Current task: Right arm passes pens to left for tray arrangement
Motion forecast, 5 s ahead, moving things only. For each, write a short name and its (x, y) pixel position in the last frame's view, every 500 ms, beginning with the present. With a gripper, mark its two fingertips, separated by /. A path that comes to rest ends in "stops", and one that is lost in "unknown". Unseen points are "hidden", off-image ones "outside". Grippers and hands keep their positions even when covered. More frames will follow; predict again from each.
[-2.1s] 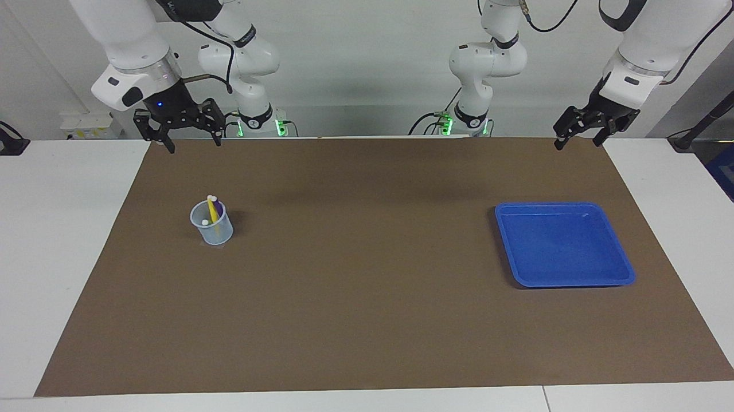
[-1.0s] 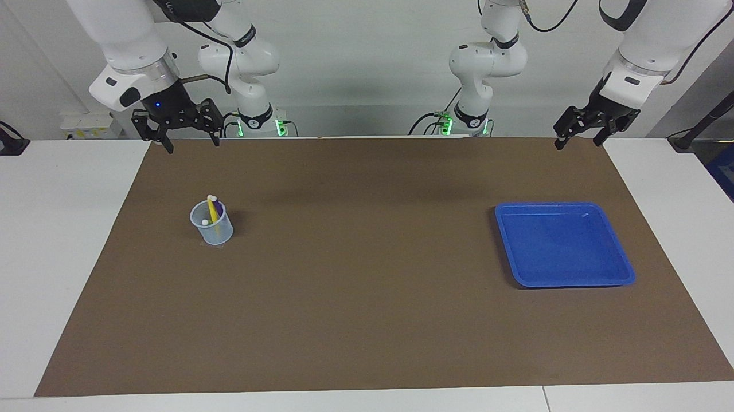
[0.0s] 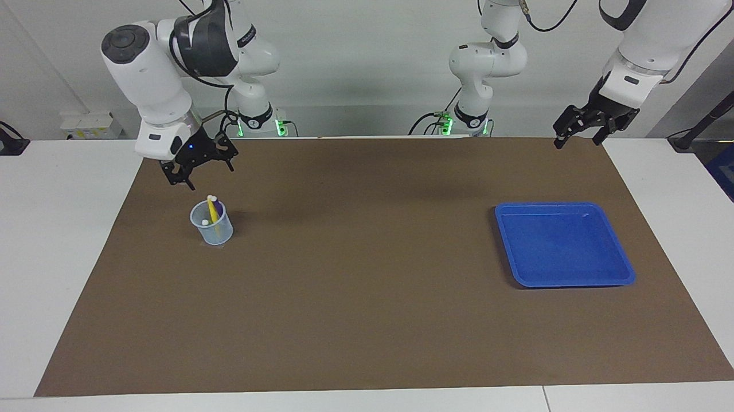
purple pen: (217, 220) (217, 220) (217, 220) (217, 220) (217, 220) (217, 219) (216, 218) (214, 207) (261, 182) (332, 171) (378, 163)
robot's left gripper: (560, 145)/(596, 142) (557, 145)/(592, 141) (554, 145)/(589, 139) (537, 140)/(569, 137) (509, 140)/(532, 135) (480, 158)/(487, 146) (474, 165)/(471, 150) (460, 178)/(453, 162) (459, 180)/(447, 163) (436, 179)/(422, 158) (417, 176)/(403, 154)
robot's right gripper: (194, 187)/(230, 170) (207, 208)/(226, 185) (212, 206)/(223, 190) (212, 209)/(222, 195) (213, 210)/(223, 196) (213, 208)/(219, 199) (212, 208)/(215, 203) (192, 194)/(196, 189) (253, 174)/(259, 170) (324, 163)/(330, 160) (371, 152)/(377, 149)

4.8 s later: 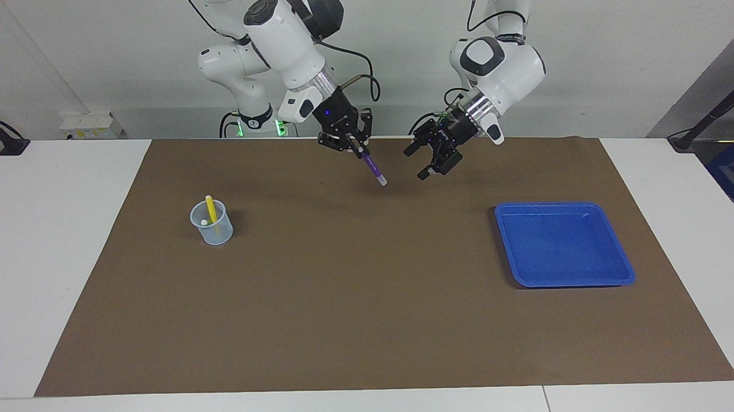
purple pen: (373, 166) (387, 158) (389, 157) (389, 157) (388, 156) (388, 156) (387, 154) (405, 152) (437, 155) (486, 165) (514, 182)
robot's left gripper: (420, 177)/(406, 156) (412, 176)/(398, 154) (398, 171)/(386, 150) (393, 170)/(384, 157) (388, 167)/(385, 162) (387, 166)/(385, 162) (384, 163)/(382, 159) (402, 159)/(402, 155) (433, 163)/(436, 161) (482, 172)/(487, 171) (515, 187)/(520, 186)
robot's right gripper: (362, 156)/(368, 153) (377, 148)/(383, 145) (378, 147)/(384, 144) (378, 147)/(384, 144) (378, 147)/(384, 144) (377, 147)/(383, 144) (364, 151)/(390, 137) (315, 168)/(349, 154) (229, 190)/(266, 180) (198, 214)/(231, 208) (189, 224)/(217, 221)

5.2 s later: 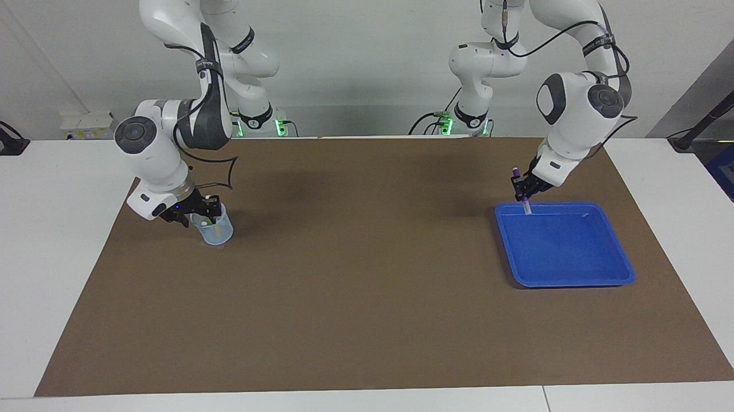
purple pen: (522, 191) (521, 222) (526, 236) (530, 243) stops
green pen: (212, 230) (212, 230) (212, 227) (213, 215) (225, 199) (264, 190) (338, 185) (379, 181) (406, 176) (409, 176) (414, 172)
robot's left gripper: (518, 200)/(524, 199) (518, 230)/(523, 229) (523, 244)/(529, 243) (528, 251)/(533, 250) (524, 251)/(536, 249) (517, 245)/(537, 241) (526, 226)/(547, 219) (517, 206)/(524, 187) (491, 205)/(485, 181) (453, 194)/(447, 169) (420, 188)/(414, 164)
robot's right gripper: (188, 225)/(214, 222) (195, 226)/(210, 224) (200, 221)/(206, 220) (192, 204)/(199, 203) (214, 189)/(222, 186) (254, 187)/(262, 184) (328, 179)/(335, 178) (365, 173)/(371, 172) (394, 167)/(400, 165) (396, 167)/(402, 165) (400, 163)/(406, 162)

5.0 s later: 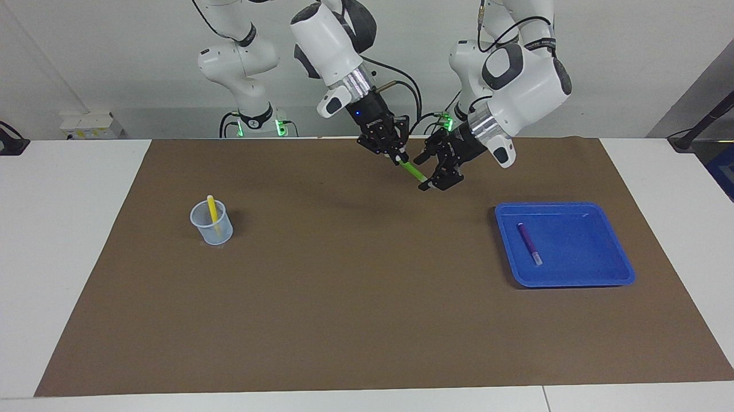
green pen: (414, 172) (414, 171) (415, 171) (416, 169) (425, 162) (472, 165) (527, 173) (555, 193) (560, 215) (561, 231) (563, 240)
robot's left gripper: (421, 188)/(416, 164) (409, 185)/(406, 166) (410, 177)/(408, 171) (410, 174)/(409, 169) (416, 166)/(417, 161) (467, 170)/(470, 167) (523, 174)/(528, 173) (550, 198)/(555, 198) (554, 217)/(560, 217) (553, 236)/(559, 236) (557, 245)/(562, 244)
robot's right gripper: (400, 163)/(407, 161) (400, 164)/(406, 162) (401, 163)/(407, 161) (400, 163)/(408, 161) (372, 170)/(404, 161) (296, 182)/(330, 175) (219, 195)/(255, 186) (196, 196)/(226, 189) (196, 199)/(220, 194) (201, 203)/(219, 200) (205, 203)/(216, 201)

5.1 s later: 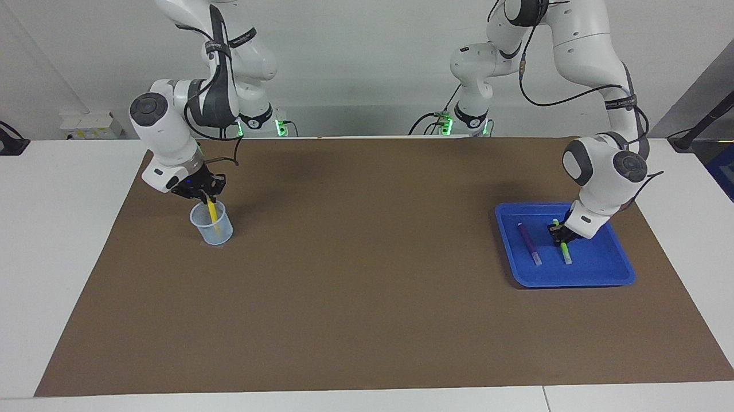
yellow pen: (214, 217) (212, 212) (199, 191) (230, 181) (301, 178) (367, 171) (407, 162) (421, 158) stops
robot's left gripper: (557, 245)/(562, 244) (548, 246)/(566, 244) (547, 242)/(572, 240) (548, 229)/(576, 227) (531, 220)/(551, 209) (504, 204)/(512, 186) (473, 191)/(480, 171) (443, 182)/(454, 162) (423, 176)/(436, 156) (419, 171)/(428, 156) (419, 167)/(423, 161)
robot's right gripper: (207, 203)/(215, 201) (205, 197)/(212, 196) (189, 175)/(196, 173) (218, 163)/(225, 160) (286, 160)/(292, 157) (370, 151)/(376, 148) (405, 143)/(411, 140) (414, 139)/(419, 136) stops

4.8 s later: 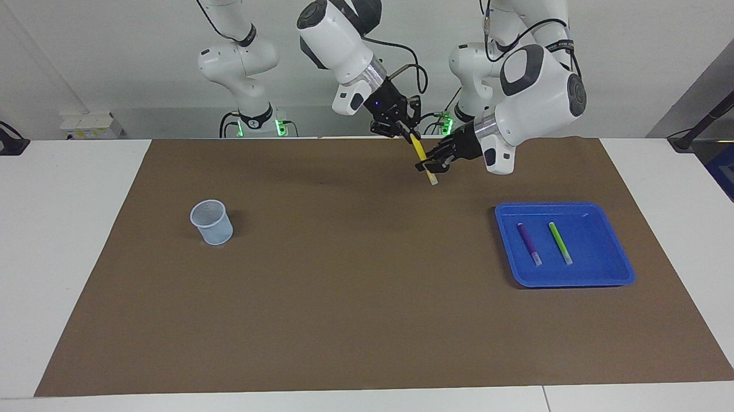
yellow pen: (423, 158) (426, 157) (432, 156) (458, 159) (506, 166) (552, 175) (577, 192) (583, 215) (584, 233) (581, 240) (581, 241)
robot's left gripper: (418, 168)/(424, 159) (421, 164)/(424, 160) (423, 160)/(426, 156) (454, 165)/(457, 162) (497, 172)/(501, 170) (552, 177)/(558, 176) (573, 195)/(580, 194) (580, 220)/(586, 220) (579, 238)/(585, 238) (578, 244)/(584, 243) (567, 245)/(594, 243)
robot's right gripper: (413, 141)/(419, 138) (413, 142)/(419, 139) (406, 146)/(423, 137) (372, 163)/(405, 149) (318, 175)/(354, 166) (260, 175)/(298, 170) (224, 170)/(264, 165) (216, 177)/(257, 173) (206, 179)/(247, 175) (196, 174)/(237, 172) (193, 170)/(235, 168)

